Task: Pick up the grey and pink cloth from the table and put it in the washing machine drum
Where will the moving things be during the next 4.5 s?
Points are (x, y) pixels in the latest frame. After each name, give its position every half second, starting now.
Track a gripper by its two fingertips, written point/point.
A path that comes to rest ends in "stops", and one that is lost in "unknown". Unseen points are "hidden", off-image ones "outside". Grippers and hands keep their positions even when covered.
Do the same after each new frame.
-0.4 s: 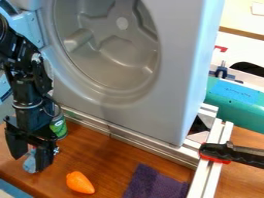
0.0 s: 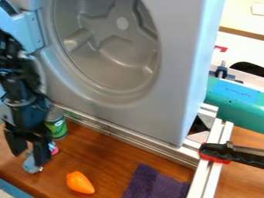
grey and pink cloth toy: (40, 157) (40, 157) (40, 157) (39, 152) (34, 127) (54, 95) (91, 73) (105, 74) (108, 74) (111, 74)
black robot gripper: (16, 155)/(39, 166) (19, 158)/(40, 168) (22, 161)/(41, 170) (23, 156)/(40, 164) (17, 128)/(31, 137) (40, 95)/(52, 103) (77, 75)/(88, 83) (90, 76)/(101, 83) (81, 81)/(98, 88) (74, 85)/(96, 91)

